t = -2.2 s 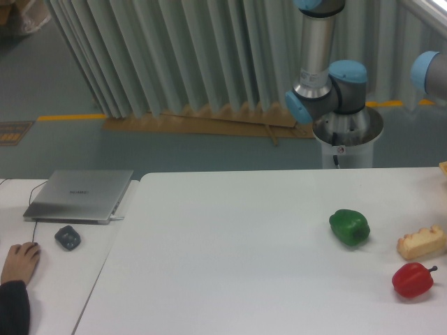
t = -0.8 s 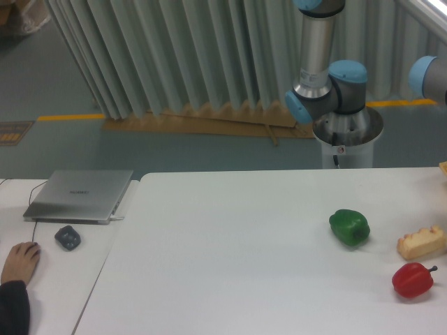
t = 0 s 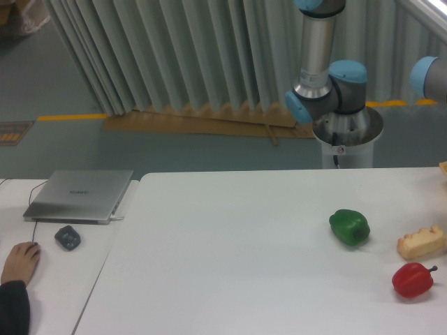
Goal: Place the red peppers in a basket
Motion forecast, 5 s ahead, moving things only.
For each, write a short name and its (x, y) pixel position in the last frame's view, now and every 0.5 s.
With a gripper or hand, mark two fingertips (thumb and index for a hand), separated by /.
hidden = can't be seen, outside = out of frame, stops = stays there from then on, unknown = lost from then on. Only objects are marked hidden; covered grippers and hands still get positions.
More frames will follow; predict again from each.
gripper: outside outside outside outside outside outside outside outside outside/(441, 205) outside/(437, 208) (443, 244)/(416, 217)

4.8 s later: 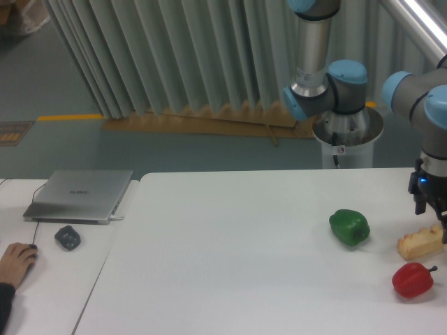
red bell pepper: (413, 281) (413, 281) (418, 287) (426, 297) (426, 297) (424, 295) (425, 284) (446, 239) hidden hidden hidden
human hand: (10, 246)/(27, 245) (11, 248)/(29, 249) (11, 249)/(30, 251) (12, 249)/(31, 251) (12, 249)/(31, 251) (13, 249)/(31, 251) (10, 250)/(29, 251) (10, 250)/(29, 251) (11, 249)/(28, 251) (12, 246)/(20, 250) outside
gripper: outside/(421, 215) (419, 247)/(392, 221) (429, 292)/(399, 264) (439, 305)/(411, 274) (442, 303)/(414, 272) (440, 305)/(418, 281) (439, 291)/(426, 279) outside/(442, 234) outside outside outside

